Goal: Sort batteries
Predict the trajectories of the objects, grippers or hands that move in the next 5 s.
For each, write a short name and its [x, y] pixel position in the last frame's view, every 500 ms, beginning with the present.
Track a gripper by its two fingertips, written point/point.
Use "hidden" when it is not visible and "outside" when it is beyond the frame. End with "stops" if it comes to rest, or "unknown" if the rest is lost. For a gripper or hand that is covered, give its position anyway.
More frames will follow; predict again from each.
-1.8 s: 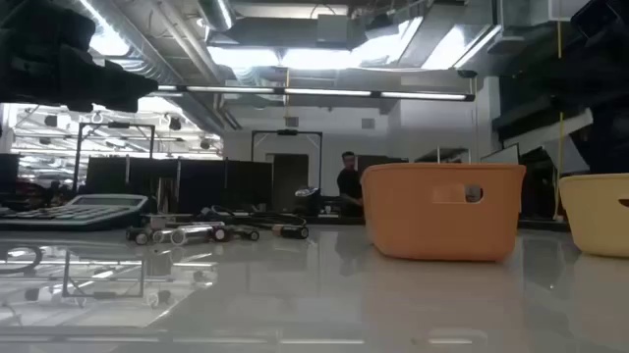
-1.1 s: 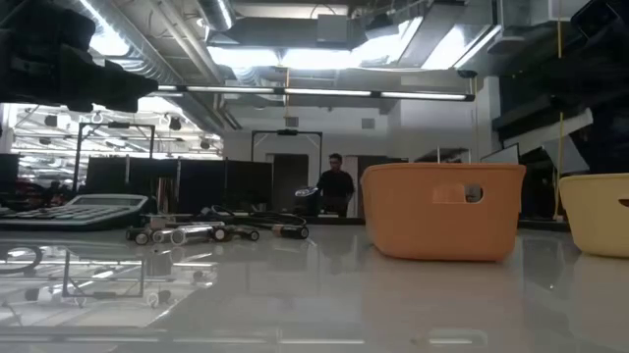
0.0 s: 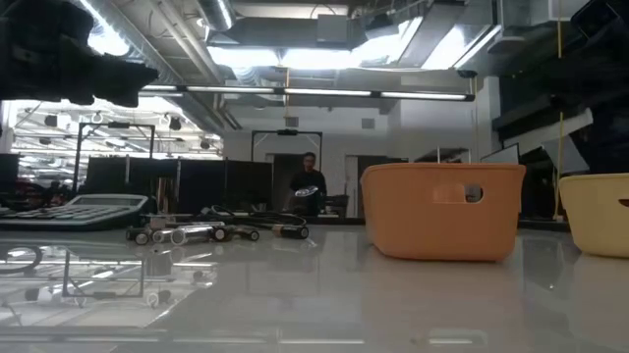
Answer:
robot's left gripper: [157, 77]/[148, 73] [156, 30]/[147, 23] [172, 6]/outside [218, 95]/[216, 87] [183, 165]/[184, 156] [151, 228]/[153, 223] [156, 230]/[159, 225] [166, 241]/[170, 237] [164, 244]/[164, 242] [166, 241]/[162, 242] [169, 238]/[168, 239]
robot's right gripper: [548, 70]/[533, 81] [542, 40]/[528, 55] [524, 9]/[514, 23] [471, 28]/[467, 40] [423, 40]/[423, 50] [403, 38]/[404, 47] [406, 45]/[406, 53] stops

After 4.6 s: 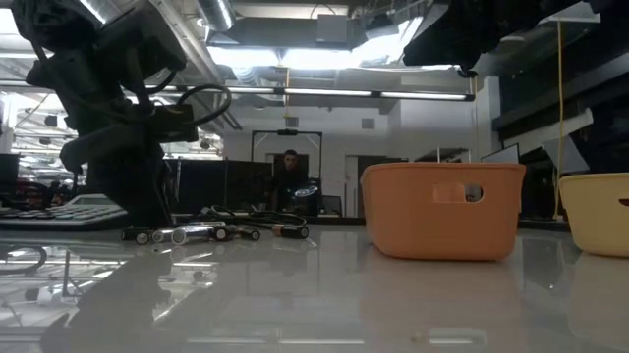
black and copper battery: hidden hidden hidden [338, 107] [406, 147] [405, 150] hidden hidden hidden hidden hidden
robot's left gripper: [167, 241]/[165, 241] [173, 236]/[172, 236] [251, 153]/[251, 148] [357, 110]/[359, 103] [394, 163]/[396, 160] [393, 165]/[395, 161] [396, 148]/[404, 135] [281, 88]/[278, 71] [195, 140]/[199, 133] [152, 195]/[160, 194] [140, 198]/[146, 199]
robot's right gripper: [407, 49]/[407, 57] [407, 48]/[407, 56] [408, 48]/[407, 56] [408, 49]/[407, 56] [408, 49]/[407, 56] [408, 49]/[407, 56] [405, 46]/[405, 54] [359, 79]/[362, 90] [300, 150]/[308, 156] [289, 196]/[298, 197] [286, 218]/[295, 218]

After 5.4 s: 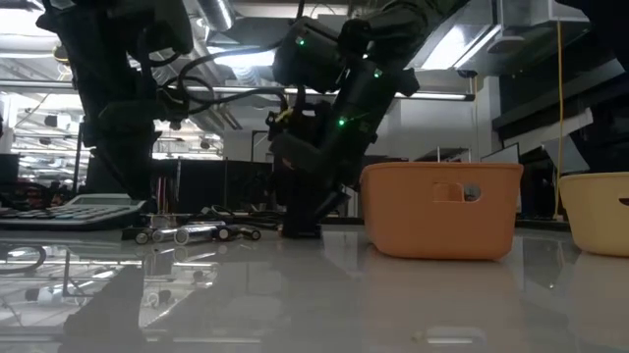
black and copper battery: [297, 231] [297, 231] [307, 184] [371, 133] hidden hidden hidden hidden hidden hidden hidden
silver battery: [207, 227] [207, 227] [207, 227] [207, 227] [207, 227] [207, 227] [211, 225] [242, 189] [339, 90] [519, 59] [617, 126]
robot's left gripper: [139, 198]/[146, 199] [139, 199]/[145, 199] [134, 200]/[140, 201] [137, 199]/[143, 200] [196, 201]/[204, 200] [192, 235]/[200, 239] [195, 240]/[197, 241] [225, 198]/[227, 198] [339, 83]/[341, 78] [520, 66]/[527, 59] [608, 149]/[620, 143]
robot's right gripper: [287, 234]/[296, 233] [292, 232]/[293, 232] [299, 184]/[300, 184] [369, 127]/[369, 128] [418, 140]/[415, 141] [423, 157]/[413, 160] [453, 123]/[443, 123] [440, 38]/[439, 38] [481, 44]/[484, 44] [492, 51]/[495, 51] [502, 59]/[505, 59]

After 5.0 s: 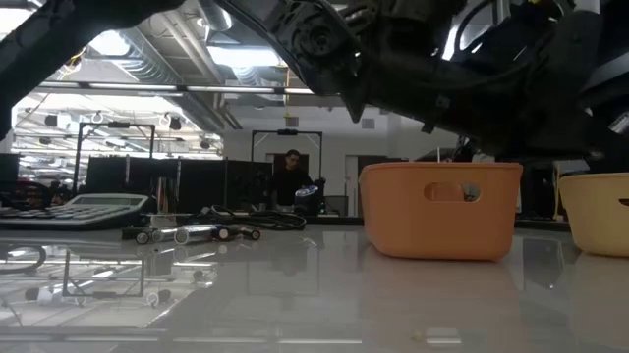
black and copper battery: [139, 233] [139, 233] [139, 233] [139, 233] [139, 233] [139, 233] [137, 233] [155, 210] [210, 152] [365, 97] hidden
robot's left gripper: [608, 149]/[620, 143] [583, 149]/[614, 137] [326, 113]/[327, 101] [190, 126]/[185, 121] [113, 206]/[108, 213] [145, 213]/[142, 220] [130, 235]/[128, 244] [138, 238]/[137, 239] [204, 159]/[205, 158] [359, 115]/[361, 112] [385, 160]/[391, 154]
robot's right gripper: [502, 59]/[505, 59] [493, 69]/[496, 68] [435, 60]/[432, 62] [369, 98]/[364, 102] [339, 99]/[335, 103] [335, 83]/[330, 88] [335, 81]/[331, 87] [339, 87]/[334, 93] [354, 106]/[348, 111] [377, 117]/[370, 120] [375, 113]/[371, 114]

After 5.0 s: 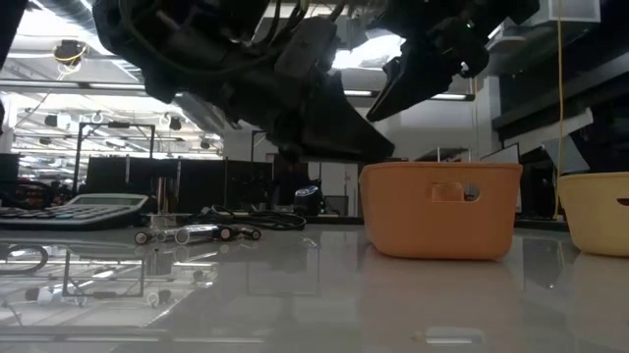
silver battery: [197, 234] [197, 234] [197, 234] [198, 234] [200, 234] [204, 234] [214, 217] [259, 156] [363, 98] [493, 85] hidden
black and copper battery: [228, 233] [228, 233] [228, 233] [228, 233] [229, 233] [236, 233] [244, 233] [241, 233] stops
robot's left gripper: [385, 160]/[391, 154] [281, 110]/[284, 97] [173, 157]/[182, 145] [184, 214]/[195, 207] [190, 245]/[203, 242] [190, 249]/[195, 249] [190, 235]/[195, 234] [230, 164]/[233, 159] [352, 98]/[356, 90] [498, 83]/[504, 76] [606, 119]/[617, 115]
robot's right gripper: [375, 113]/[371, 114] [347, 75]/[340, 77] [321, 128]/[311, 124] [297, 124]/[289, 119] [287, 105]/[279, 101] [294, 115]/[286, 111] [310, 130]/[300, 126] [355, 85]/[346, 82] [418, 39]/[410, 39] outside outside/[445, 1]

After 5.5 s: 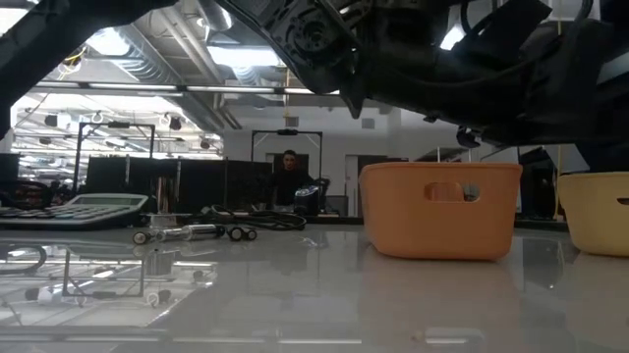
copper-tipped battery: [144, 237] [144, 237] [144, 237] [144, 237] [144, 237] [144, 237] [144, 237] [144, 237] [144, 237] [138, 237] [132, 237]
robot's left gripper: [610, 133]/outside [494, 112]/[507, 105] [326, 60]/[326, 48] [206, 101]/[208, 100] [148, 146]/[148, 150] [151, 144]/[152, 149] [163, 147]/[170, 147] [147, 195]/[159, 192] [147, 223]/[161, 222] [144, 226]/[158, 224] [134, 252]/[149, 252]
robot's right gripper: outside/[445, 0] [421, 7]/[416, 12] [347, 62]/[342, 58] [271, 113]/[275, 113] [253, 176]/[265, 183] [254, 196]/[268, 203] [255, 203]/[268, 209] [255, 193]/[266, 197] [312, 140]/[319, 141] [403, 79]/[407, 78] [484, 34]/[488, 37]

